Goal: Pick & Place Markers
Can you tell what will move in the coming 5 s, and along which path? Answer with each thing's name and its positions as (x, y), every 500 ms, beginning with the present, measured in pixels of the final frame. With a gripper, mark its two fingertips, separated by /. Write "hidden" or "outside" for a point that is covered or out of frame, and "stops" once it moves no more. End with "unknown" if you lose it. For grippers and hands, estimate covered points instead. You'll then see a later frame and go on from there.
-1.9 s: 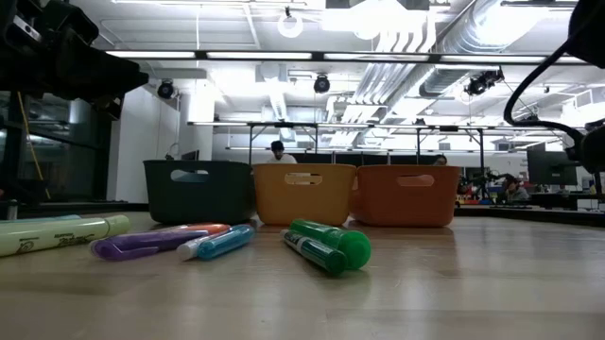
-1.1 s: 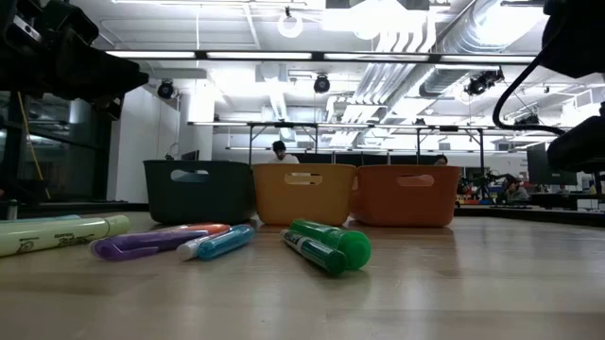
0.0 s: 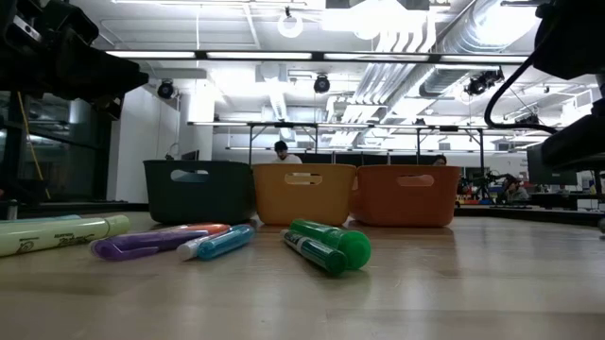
purple highlighter: (603, 226) (599, 227) (584, 203) (534, 138) (447, 96) (351, 86) (322, 134) (305, 169) (305, 178) hidden hidden
robot's right gripper: outside outside outside (553, 143)/(559, 147) (447, 94)/(452, 99) (329, 87)/(335, 92) (292, 142)/(298, 145) (296, 186)/(303, 189) (294, 186)/(305, 190) (285, 174)/(303, 182) (278, 140)/(296, 150)

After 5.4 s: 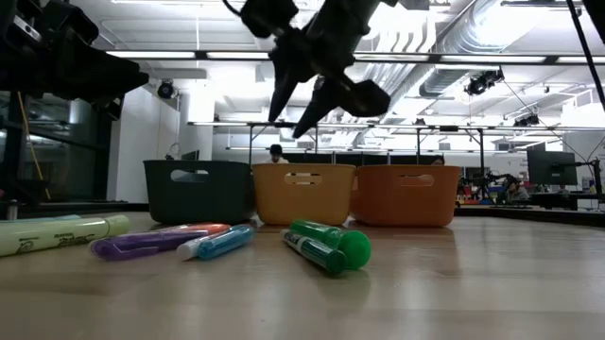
bright green highlighter: (332, 241) (332, 241) (332, 241) (332, 241) (344, 241) (355, 241) (351, 241) (348, 241) (351, 241) (358, 240) (366, 240)
green Expo marker: (315, 251) (315, 251) (315, 251) (315, 251) (328, 250) (339, 249) (334, 249) (328, 249) stops
robot's right gripper: (270, 118)/(290, 133) (293, 114)/(319, 130) (296, 162)/(325, 175) (307, 201)/(336, 207) (293, 201)/(324, 207) (297, 244)/(329, 247) (294, 239)/(324, 242) (289, 224)/(319, 228) (299, 216)/(328, 220) (319, 228)/(346, 228) (321, 267)/(350, 267)

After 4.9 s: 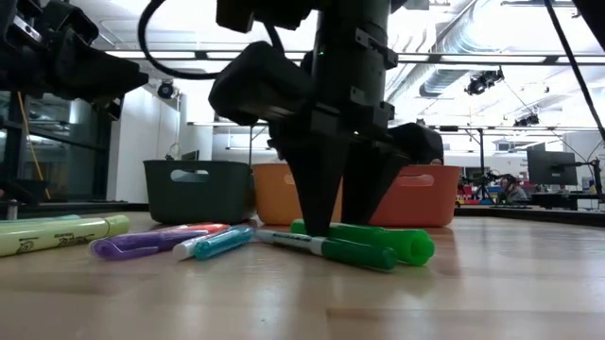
bright green highlighter: (364, 240) (373, 239) (382, 239) (383, 227) (353, 171) (323, 114) (307, 124) (301, 147) (307, 172) hidden hidden
robot's right gripper: (316, 256)/(345, 257) (341, 280)/(359, 278) (353, 279)/(363, 278) (366, 241)/(375, 240) (345, 178)/(355, 180) (303, 118)/(311, 121) (286, 120)/(292, 124) (295, 135)/(301, 138) (304, 181)/(311, 184) (303, 182)/(312, 186) (298, 180)/(313, 187)

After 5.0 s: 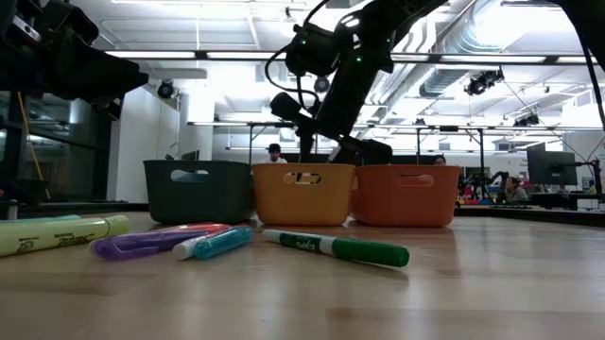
robot's right gripper: (298, 180)/(312, 186) (281, 154)/(299, 164) (272, 99)/(290, 111) (265, 56)/(286, 75) (283, 51)/(310, 77) (293, 142)/(323, 159) (302, 193)/(334, 201) (279, 196)/(313, 207) (288, 235)/(321, 234) (286, 269)/(323, 266) (302, 295)/(339, 287)

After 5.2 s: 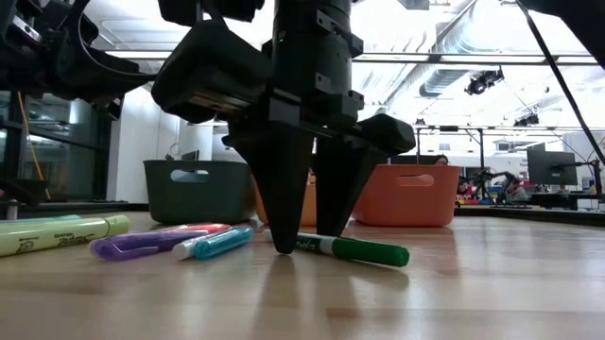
green Expo marker: (337, 247) (339, 247) (341, 246) (348, 225) (357, 192) (320, 137) (252, 103) (218, 118) hidden hidden hidden
robot's right gripper: (307, 307)/(345, 297) (312, 304)/(343, 295) (330, 300)/(335, 299) (328, 290)/(333, 288) (345, 207)/(348, 207) (311, 125)/(314, 126) (231, 98)/(233, 99) (220, 106)/(222, 108) (208, 148)/(210, 150) (214, 169)/(218, 171) (208, 166)/(217, 171)

